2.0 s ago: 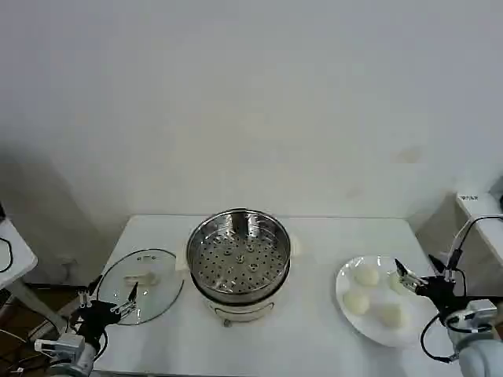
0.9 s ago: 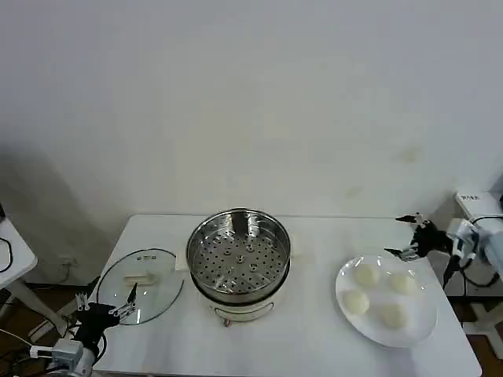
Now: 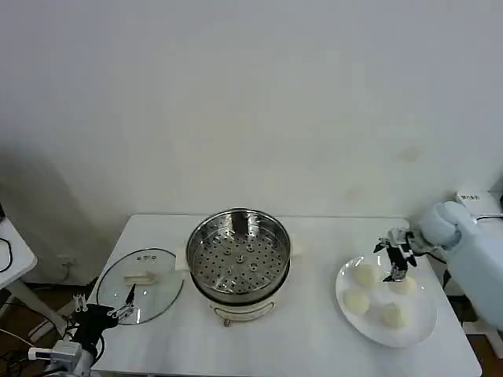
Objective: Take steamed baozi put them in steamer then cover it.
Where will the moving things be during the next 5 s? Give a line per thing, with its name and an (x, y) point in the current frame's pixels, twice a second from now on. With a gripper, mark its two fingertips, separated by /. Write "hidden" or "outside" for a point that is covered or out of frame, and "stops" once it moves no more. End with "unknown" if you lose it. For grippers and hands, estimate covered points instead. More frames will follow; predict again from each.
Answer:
white baozi: (366, 275) (366, 275) (366, 275) (366, 274) (365, 269) (362, 249) (334, 218) (293, 209) (256, 203) (241, 215) (239, 223)
robot's right gripper: (377, 283)/(369, 259) (370, 288)/(363, 265) (370, 289)/(363, 266) (367, 286)/(362, 267) (367, 280)/(363, 262) (356, 249)/(353, 230) (323, 216)/(319, 197) (276, 209)/(265, 190) (254, 218)/(236, 206) (249, 226)/(230, 220) (248, 232)/(229, 227)

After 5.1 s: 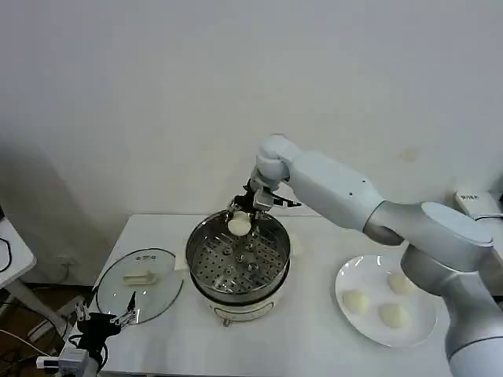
white baozi: (239, 224) (237, 229) (235, 232) stops
robot's left gripper: (102, 282)/(135, 286) (102, 282)/(135, 286) (103, 282)/(136, 286) (108, 278)/(140, 283) (115, 275)/(147, 282) (120, 271)/(153, 279) (118, 271)/(151, 277) (117, 274)/(150, 280) (118, 275)/(151, 281) stops
robot's right gripper: (248, 233)/(229, 228) (245, 237)/(225, 232) (245, 235)/(222, 228) (244, 223)/(221, 211) (266, 210)/(247, 188) (320, 229)/(308, 202) (356, 271)/(347, 244) (361, 296)/(352, 270) (367, 314)/(357, 289) (362, 316)/(352, 291) (355, 316)/(346, 292)

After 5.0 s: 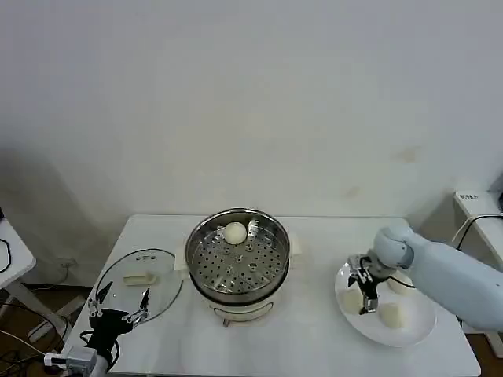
white baozi: (355, 302) (354, 301) (353, 280) (351, 260) (303, 245) (256, 230) (220, 232) (211, 247) (209, 253) (208, 255) (205, 257)
robot's left gripper: (116, 278)/(149, 284) (117, 279)/(149, 285) (117, 278)/(150, 284) (118, 273)/(151, 279) (119, 270)/(152, 276) (114, 268)/(148, 274) stops
robot's right gripper: (355, 316)/(346, 292) (354, 311)/(347, 293) (355, 304)/(349, 286) (342, 262)/(336, 244) (291, 236)/(286, 217) (243, 236)/(238, 217) (215, 249)/(210, 231) (207, 262)/(202, 244) (206, 266)/(201, 249) (206, 270)/(200, 247) (205, 265)/(199, 241)

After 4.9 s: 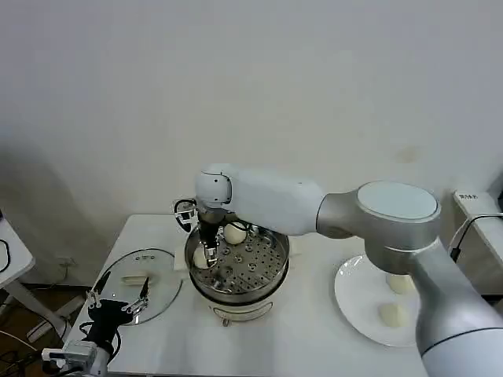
robot's left gripper: (114, 268)/(147, 273) (116, 268)/(150, 273) (117, 271)/(150, 276) (117, 273)/(151, 278) (119, 275)/(152, 280) (119, 277)/(152, 282) (120, 278)/(152, 283) (124, 277)/(157, 282) stops
robot's right gripper: (204, 266)/(198, 243) (226, 255)/(218, 231) (275, 248)/(266, 222) (339, 262)/(328, 236) (373, 289)/(359, 264) (384, 309)/(369, 285) (390, 320)/(375, 295) (399, 325)/(383, 301) (403, 329)/(387, 304) (403, 333)/(387, 308) (398, 331)/(384, 307)

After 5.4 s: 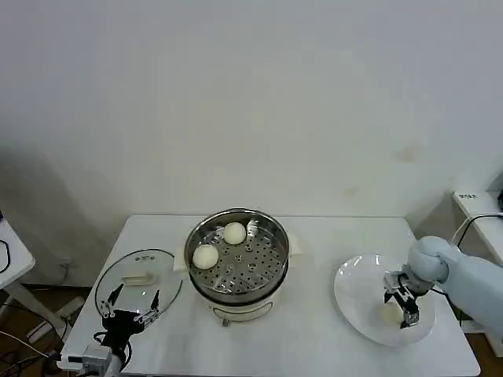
white baozi: (394, 315) (394, 304) (361, 253) (308, 207) (260, 229) (251, 267) (237, 276) (232, 277) (228, 278) stops
robot's left gripper: (127, 280)/(158, 285) (127, 279)/(158, 285) (121, 279)/(153, 284) (119, 281)/(152, 286) (113, 283)/(147, 287) (109, 283)/(144, 286) (107, 282)/(142, 285) (110, 282)/(144, 286) (110, 283)/(144, 286) (111, 282)/(145, 285) (116, 279)/(149, 283)
robot's right gripper: (396, 328)/(385, 309) (397, 318)/(386, 299) (364, 263)/(355, 245) (301, 216)/(288, 198) (267, 246)/(246, 235) (261, 278)/(239, 272) (248, 281)/(226, 278) (242, 282)/(221, 280) (242, 284)/(214, 281) (245, 275)/(217, 272) (261, 245)/(235, 235)

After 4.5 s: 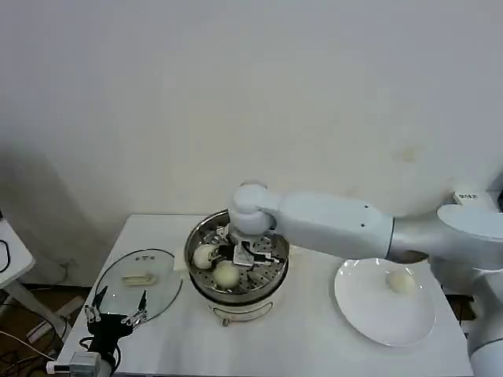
white baozi: (402, 283) (402, 283) (402, 283) (402, 283) (402, 283) (402, 283) (402, 283) (401, 283) (401, 281) (399, 273) (351, 231)
robot's left gripper: (111, 282)/(145, 285) (116, 279)/(149, 283) (120, 273)/(154, 278) (122, 277)/(155, 282) (120, 281)/(153, 286) (119, 283)/(152, 288) (120, 284)/(152, 288) (121, 285)/(153, 290) (122, 285)/(154, 289) (125, 284)/(157, 289) (122, 278)/(154, 283)
robot's right gripper: (245, 275)/(217, 272) (261, 245)/(235, 235) (323, 238)/(306, 215) (383, 263)/(370, 238) (401, 282)/(388, 258) (405, 288)/(392, 266) (406, 292)/(393, 271) (406, 297)/(392, 276) (402, 291)/(395, 279) (399, 281)/(393, 269) (343, 237)/(339, 225)

